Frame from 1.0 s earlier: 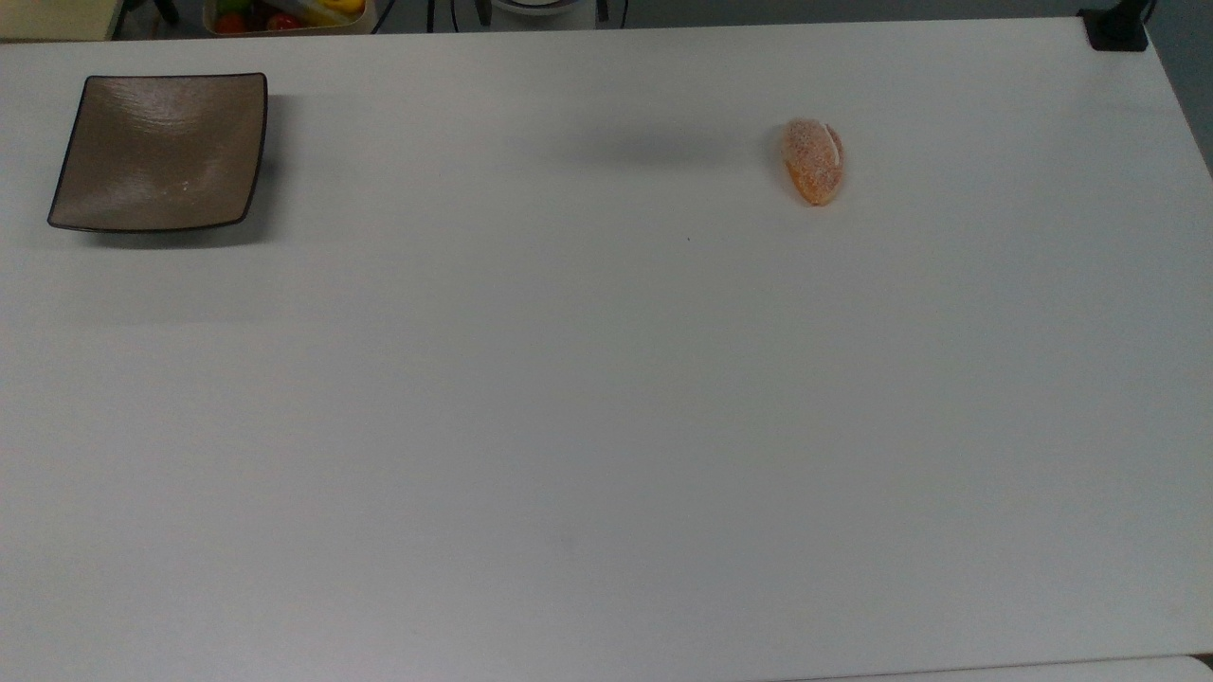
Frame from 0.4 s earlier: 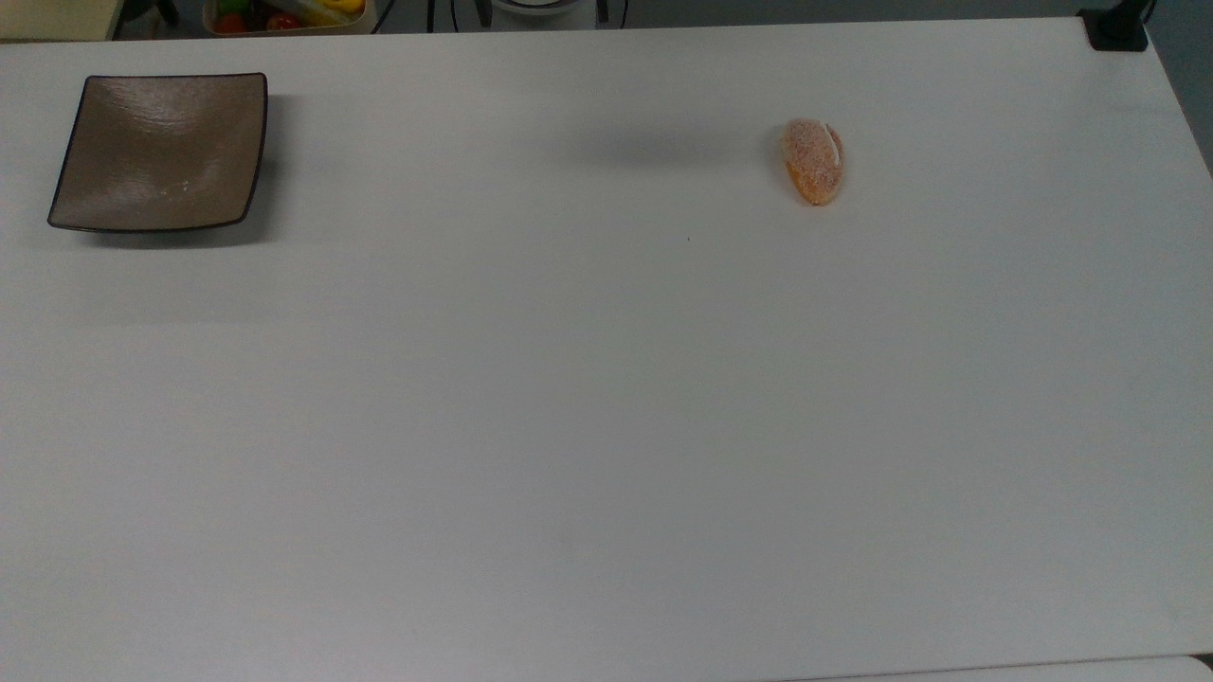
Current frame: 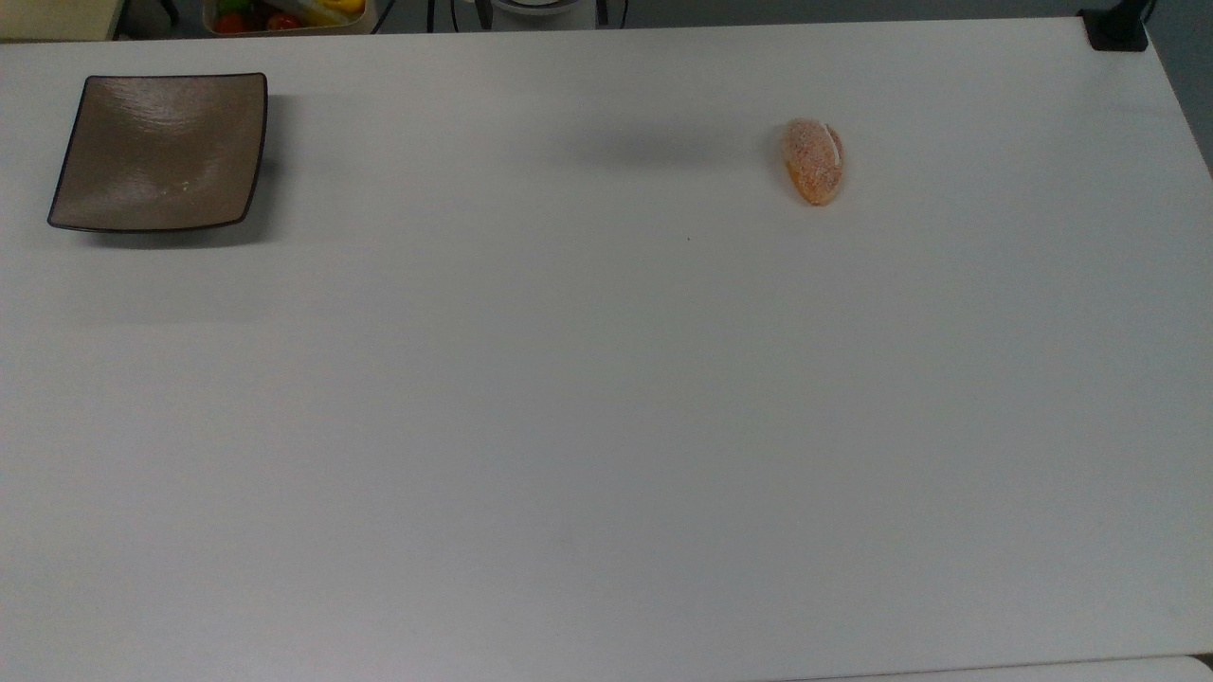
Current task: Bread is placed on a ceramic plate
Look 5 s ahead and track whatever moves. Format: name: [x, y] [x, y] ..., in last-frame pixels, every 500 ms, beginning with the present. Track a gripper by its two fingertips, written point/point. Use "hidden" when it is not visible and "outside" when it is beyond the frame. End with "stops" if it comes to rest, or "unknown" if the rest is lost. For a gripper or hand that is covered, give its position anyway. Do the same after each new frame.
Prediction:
oval bread roll: [813, 161] [813, 161] [813, 161] [813, 161] [813, 161] [813, 161] [813, 161] [814, 162] [818, 164] [821, 163] [806, 129]
black two-finger gripper: [487, 28]/[603, 25] [522, 45]/[635, 39] [678, 21]/[795, 4] [816, 9]/[924, 0] [830, 65]/[922, 46] [802, 120]/[886, 106] [786, 148]/[865, 136] [784, 158]/[853, 146] [793, 162]/[842, 147] [801, 159]/[840, 146] [786, 117]/[828, 111]

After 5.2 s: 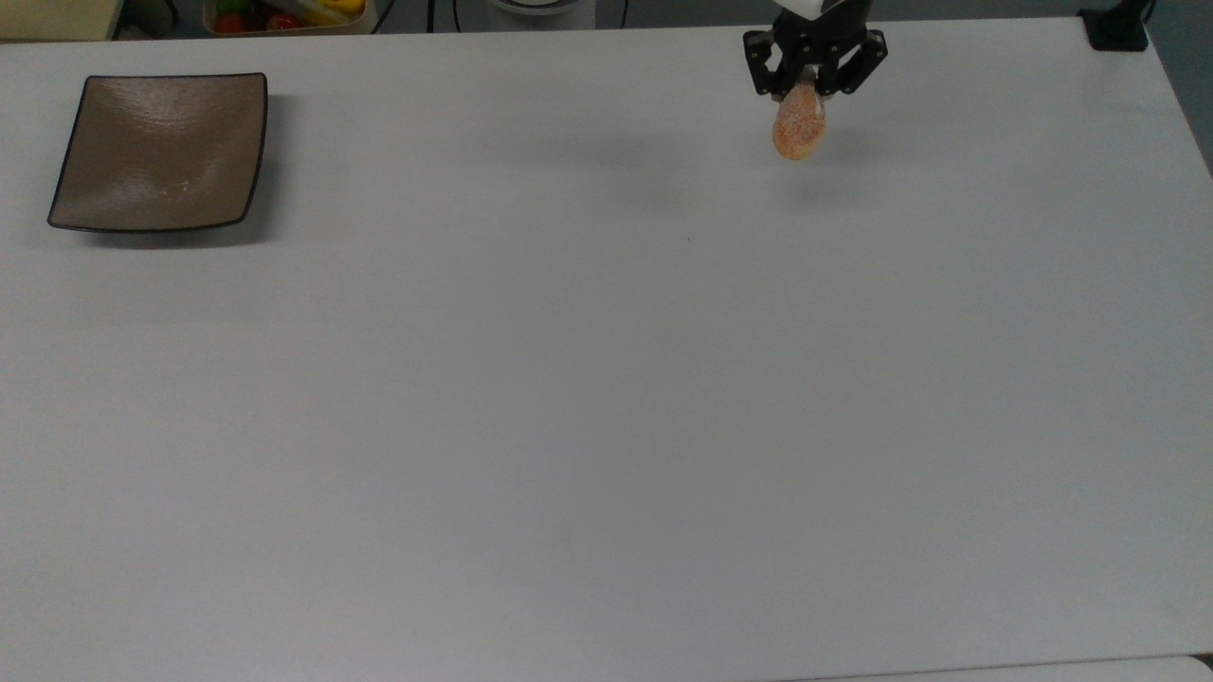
oval bread roll: [800, 116] [654, 77] [467, 52] [284, 49] [168, 95] [154, 145] [164, 162] [169, 162] stops
black two-finger gripper: [779, 100]/[823, 97] [629, 61]/[678, 55] [440, 32]/[492, 25] [252, 30]/[305, 23] [141, 77]/[192, 75] [126, 128]/[175, 126] [132, 148]/[195, 147] [135, 125]/[215, 120] [141, 90]/[238, 79] outside outside

